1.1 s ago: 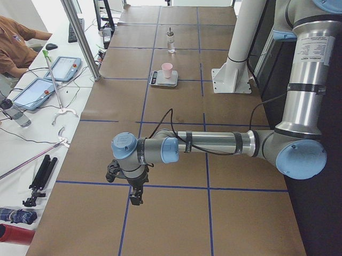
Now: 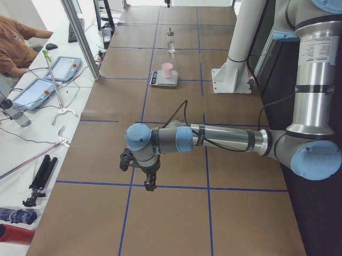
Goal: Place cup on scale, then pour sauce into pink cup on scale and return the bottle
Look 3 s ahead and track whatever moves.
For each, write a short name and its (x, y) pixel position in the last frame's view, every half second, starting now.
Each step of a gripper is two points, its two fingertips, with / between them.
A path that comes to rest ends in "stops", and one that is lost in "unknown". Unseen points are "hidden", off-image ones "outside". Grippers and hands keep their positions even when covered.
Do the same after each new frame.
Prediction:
robot's left gripper: (154, 187)/(158, 168) (151, 185)/(156, 166) (150, 185)/(155, 166) (148, 184)/(153, 165) stops

